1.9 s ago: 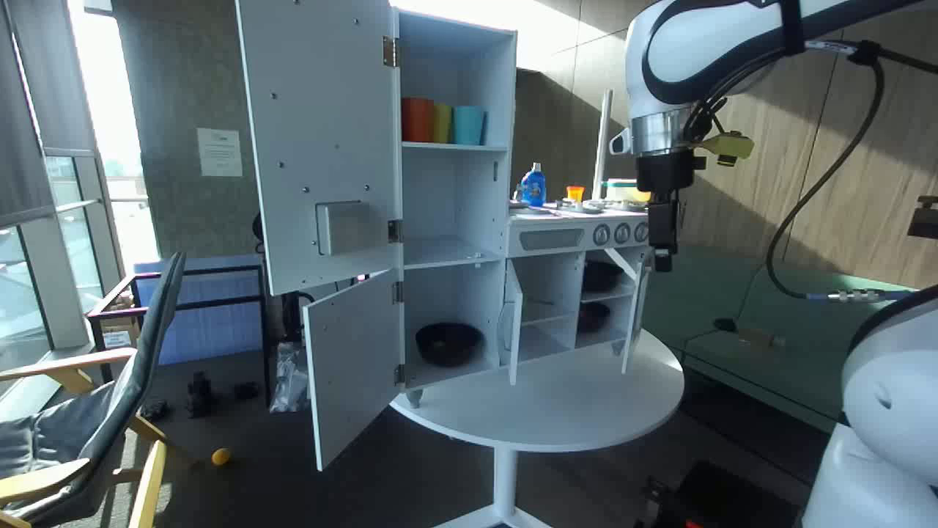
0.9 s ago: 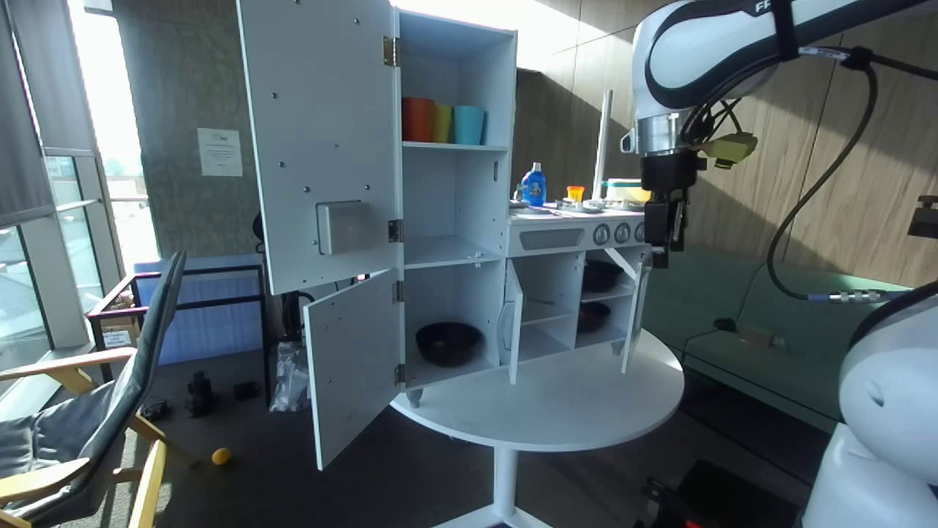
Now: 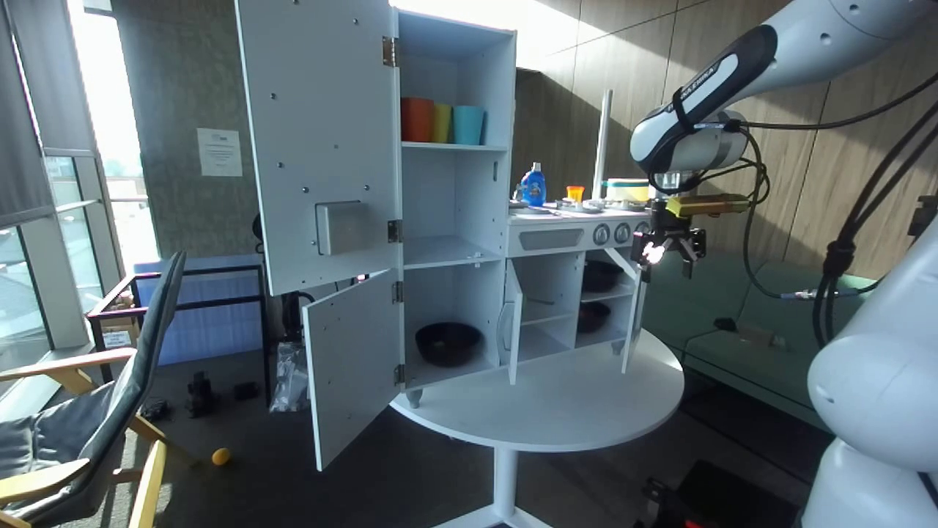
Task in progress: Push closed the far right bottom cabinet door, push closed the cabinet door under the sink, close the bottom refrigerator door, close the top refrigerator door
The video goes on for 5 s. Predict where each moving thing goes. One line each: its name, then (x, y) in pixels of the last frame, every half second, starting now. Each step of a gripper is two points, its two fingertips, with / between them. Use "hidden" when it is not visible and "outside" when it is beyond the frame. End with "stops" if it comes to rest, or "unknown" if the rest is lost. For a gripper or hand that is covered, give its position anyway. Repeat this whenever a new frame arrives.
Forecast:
white oven door with window: (635, 309) (633, 309) (619, 300) stops
small white cabinet door: (513, 315) (513, 315) (513, 315) (513, 315) (513, 315) (513, 315) (513, 315) (516, 315) (554, 311) (558, 302) (558, 302)
gripper: (687, 277)/(650, 282) (691, 281)/(652, 279) (660, 258)/(625, 251) (642, 253)/(606, 248) (616, 254)/(581, 256) (542, 261)/(507, 267) (502, 286)/(466, 296) (501, 299)/(467, 309) (559, 274)/(528, 286) (595, 260)/(562, 269) (605, 260)/(571, 269)

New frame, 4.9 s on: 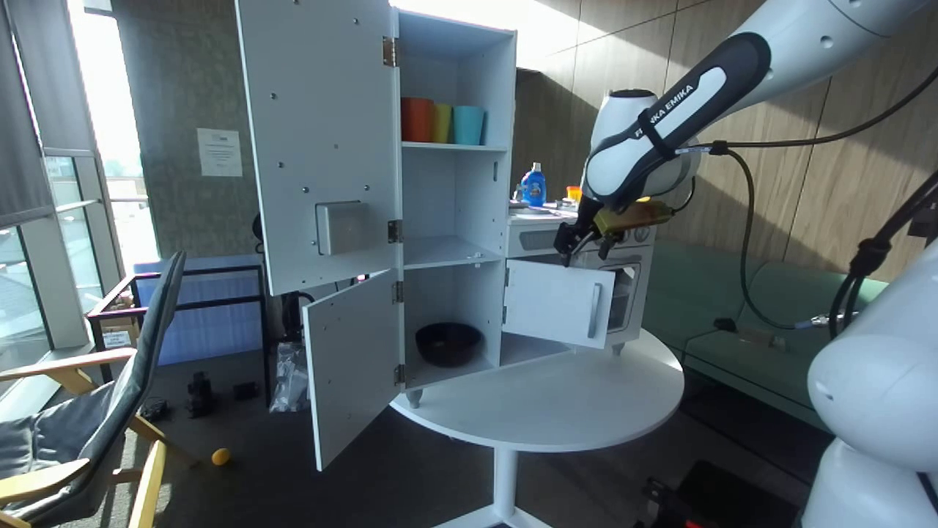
gripper: (601, 257)/(568, 265) (625, 289)/(591, 301) (596, 291)/(563, 301) (586, 273)/(553, 278) (590, 263)/(557, 266) (584, 270)/(551, 275) (596, 310)/(561, 323) (584, 321)/(544, 340) (522, 326)/(468, 334) (450, 316)/(392, 309) (393, 296)/(338, 283)

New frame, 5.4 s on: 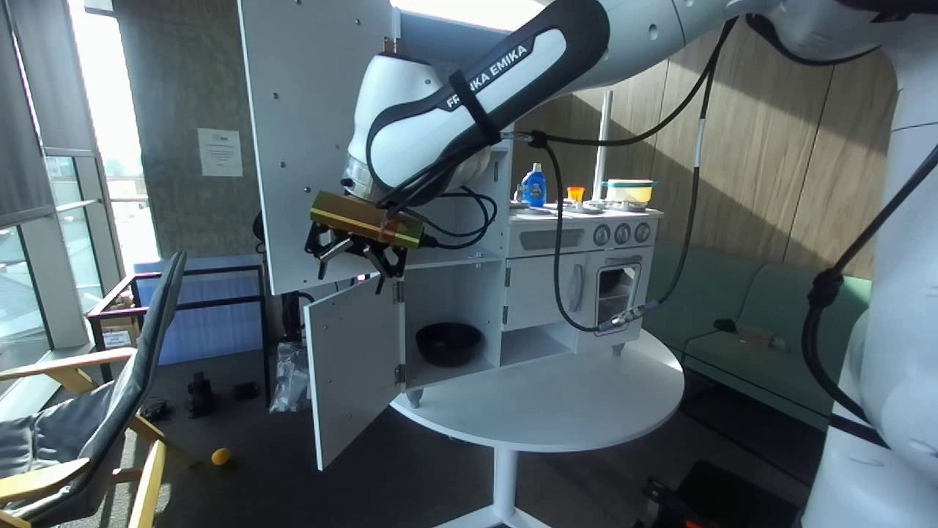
short white refrigerator door: (353, 361) (357, 361) (409, 364) (459, 337) (455, 327) stops
gripper: (377, 289)/(325, 276) (390, 305)/(343, 294) (452, 300)/(407, 295) (526, 262)/(485, 271) (534, 242)/(493, 253) (515, 241)/(468, 247) (463, 234)/(405, 242) (446, 226)/(384, 232) (419, 221)/(349, 221) (353, 145)/(274, 143) (322, 76)/(245, 65)

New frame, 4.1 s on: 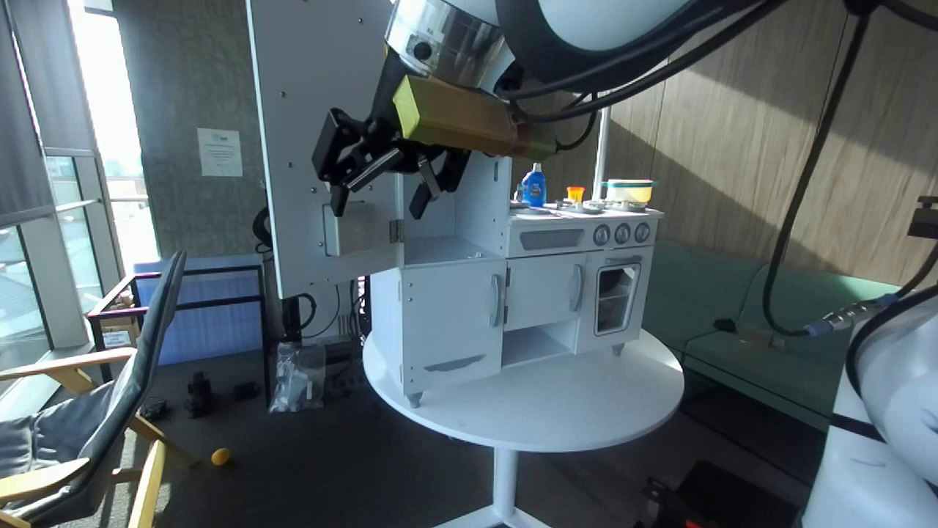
tall white refrigerator door with dispenser: (328, 136) (328, 136) (328, 136) (328, 136) (328, 136) (328, 136) (328, 136) (343, 138) (375, 140) (403, 140) (431, 140)
gripper: (410, 211)/(338, 209) (346, 136)/(268, 134) (319, 67)/(242, 55) (305, 34)/(229, 18) (291, 46)/(218, 31) (294, 35)/(223, 24) (327, 42)/(264, 35) (350, 48)/(281, 42) (414, 56)/(348, 54) (467, 70)/(401, 70) (534, 57)/(468, 57)

